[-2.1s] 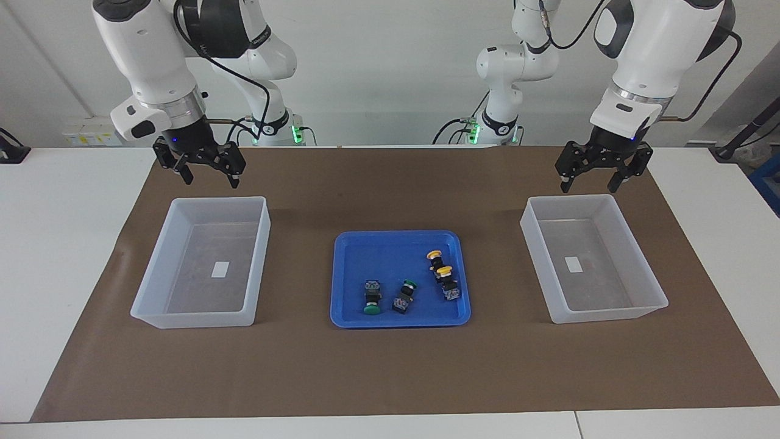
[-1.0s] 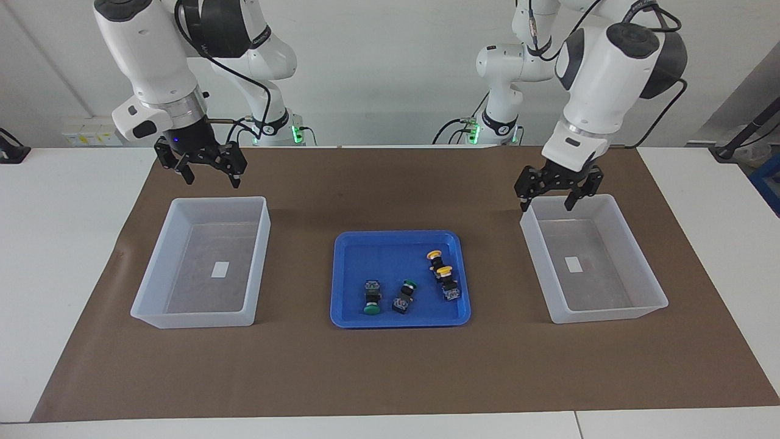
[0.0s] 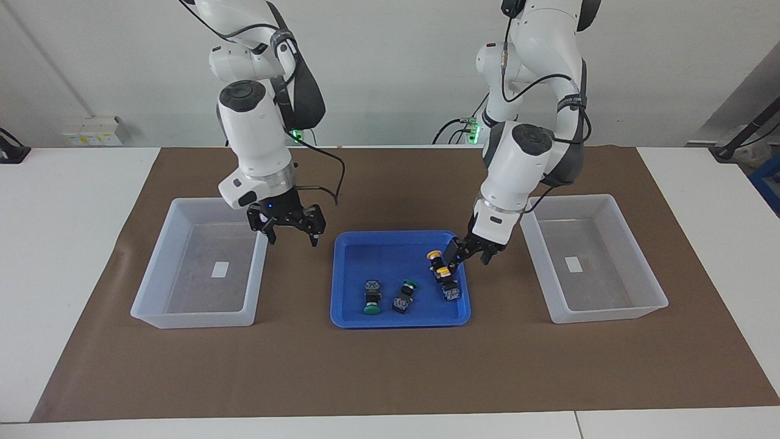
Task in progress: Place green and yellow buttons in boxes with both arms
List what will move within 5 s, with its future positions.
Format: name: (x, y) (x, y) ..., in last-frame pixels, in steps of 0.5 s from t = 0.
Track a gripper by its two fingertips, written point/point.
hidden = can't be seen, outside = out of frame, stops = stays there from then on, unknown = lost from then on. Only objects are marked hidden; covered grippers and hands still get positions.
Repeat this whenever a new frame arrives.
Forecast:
green button: (372, 296) (372, 296) (372, 296) (372, 296) (371, 296) (346, 293) (321, 289) (252, 263) (210, 253) (198, 255) (198, 256)
yellow button: (448, 283) (448, 283) (448, 283) (448, 284) (446, 287) (447, 287) (448, 288) (479, 286) (527, 281) (574, 277) (595, 277)
robot's left gripper: (454, 272)/(484, 263) (445, 290)/(471, 279) (437, 294)/(461, 285) (435, 292)/(456, 284) (438, 291)/(451, 286) (439, 291)/(451, 286) (441, 292)/(454, 287) (466, 289)/(479, 283) (519, 279)/(533, 275) (569, 274)/(585, 273) (591, 275)/(609, 277)
robot's right gripper: (273, 241)/(311, 243) (308, 264)/(346, 263) (337, 279)/(373, 276) (347, 288)/(382, 285) (354, 290)/(387, 287) (363, 292)/(378, 291) (319, 282)/(335, 282) (253, 246)/(269, 249) (205, 240)/(220, 242) (192, 246)/(207, 247) (183, 245)/(212, 246)

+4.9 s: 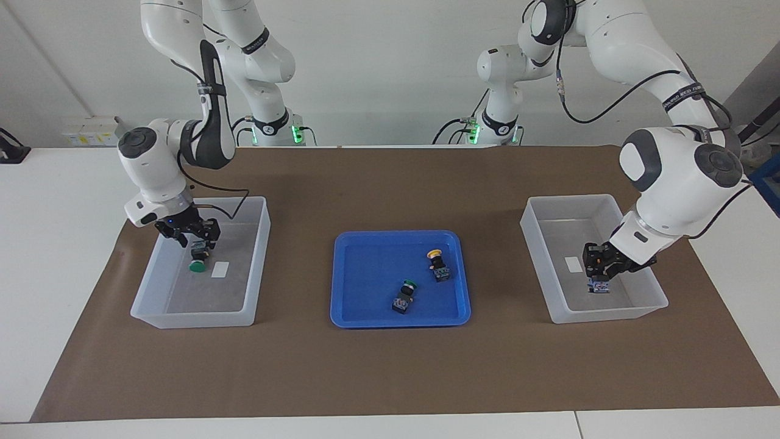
green button: (403, 296) (403, 296) (403, 296) (403, 296) (403, 296) (403, 296) (403, 296) (403, 296) (402, 296) (398, 294) (354, 281)
yellow button: (597, 277) (583, 279) (575, 279) (570, 280) stops
robot's left gripper: (592, 274)/(609, 275) (578, 277)/(595, 279) (569, 278)/(585, 280) (562, 281)/(579, 282) (568, 274)/(604, 277) (575, 242)/(615, 245) (520, 244)/(554, 242) (479, 262)/(505, 257) (452, 269)/(475, 264) (446, 272)/(467, 267) (445, 273)/(466, 268)
robot's right gripper: (186, 245)/(211, 247) (165, 239)/(202, 241) (222, 247)/(262, 245) (295, 269)/(333, 269) (338, 285)/(375, 288) (364, 294)/(400, 299) (370, 298)/(405, 303) (375, 303)/(410, 307) (384, 301)/(416, 304) (391, 304)/(406, 305) (341, 290)/(357, 294)

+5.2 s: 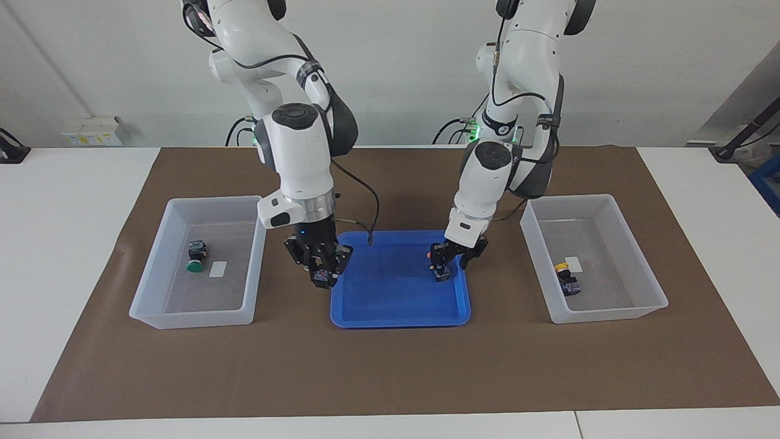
green button: (323, 272) (240, 242) (196, 237) (206, 244) (216, 250) stops
yellow button: (439, 265) (439, 265) (439, 266) (477, 265) (532, 264) (583, 265) (598, 271) (600, 278) stops
robot's left gripper: (440, 274)/(461, 269) (428, 271)/(446, 267) (429, 271)/(443, 268) (452, 273)/(467, 268) (529, 266)/(545, 262) (584, 266)/(602, 264) (587, 275)/(603, 275) (596, 278)/(613, 278) (589, 277)/(621, 276) (592, 252)/(628, 253) (558, 219)/(597, 220)
robot's right gripper: (311, 277)/(328, 281) (228, 249)/(245, 252) (191, 245)/(208, 245) (207, 255)/(222, 254) (208, 260)/(224, 257) (208, 259)/(224, 258) (200, 259)/(228, 256) (168, 246)/(208, 247) (154, 222)/(198, 225) (186, 184)/(231, 186) (183, 184)/(227, 186)

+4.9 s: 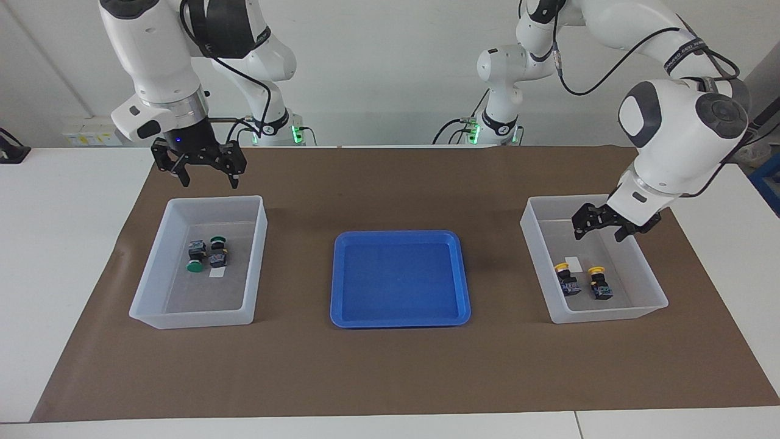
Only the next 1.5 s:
robot's left gripper: (562, 223)/(600, 224) (567, 189)/(608, 189) (560, 204)/(603, 204) (560, 203)/(603, 203)

